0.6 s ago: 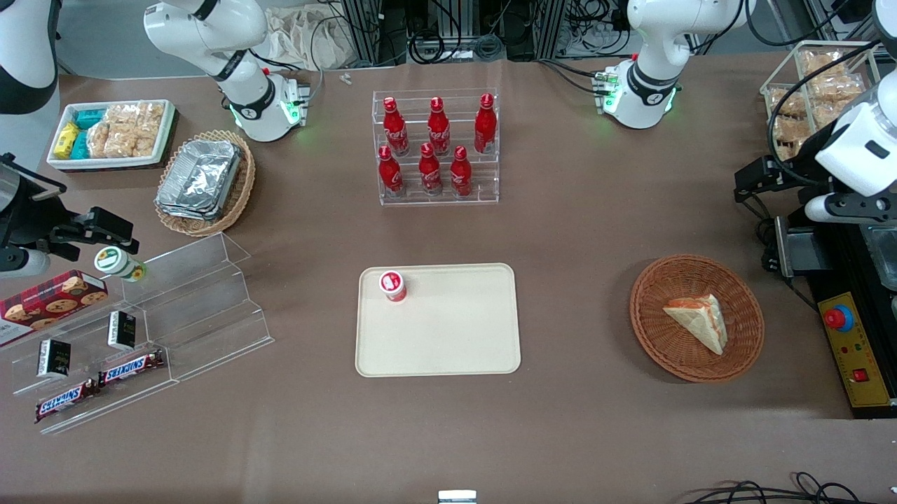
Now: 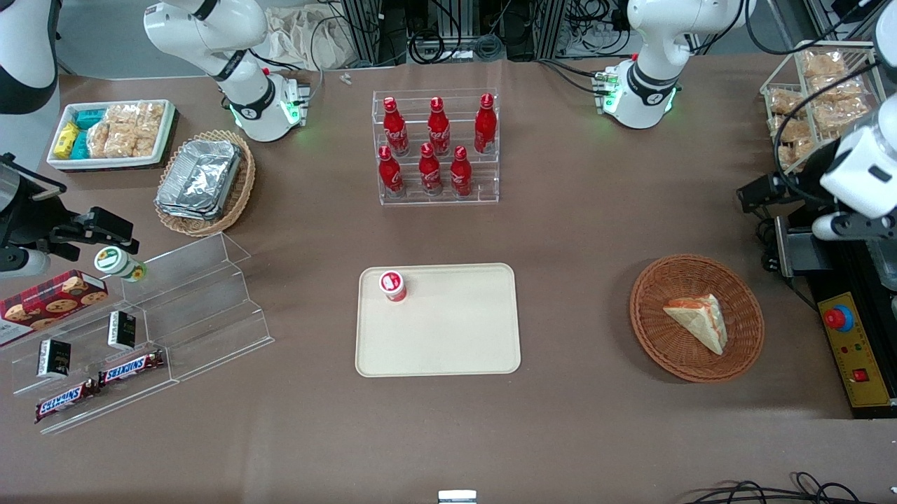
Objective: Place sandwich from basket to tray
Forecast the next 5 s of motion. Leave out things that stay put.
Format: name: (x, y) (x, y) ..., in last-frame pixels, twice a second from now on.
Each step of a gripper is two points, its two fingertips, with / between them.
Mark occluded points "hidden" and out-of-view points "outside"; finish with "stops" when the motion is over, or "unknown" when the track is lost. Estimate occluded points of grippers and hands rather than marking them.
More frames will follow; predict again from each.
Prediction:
triangular sandwich: (699, 321) (699, 321) (699, 321) (699, 321) (707, 311) (709, 272) (589, 278) (514, 295) (498, 309) stops
gripper: (744, 213)/(800, 210) (732, 288)/(769, 260) (704, 324)/(729, 294) (698, 327)/(718, 299) (703, 317)/(713, 305) (714, 269)/(722, 264) (588, 270)/(598, 269) (507, 284)/(516, 284) (496, 298)/(507, 298) (485, 310)/(516, 309) (540, 283)/(588, 276)

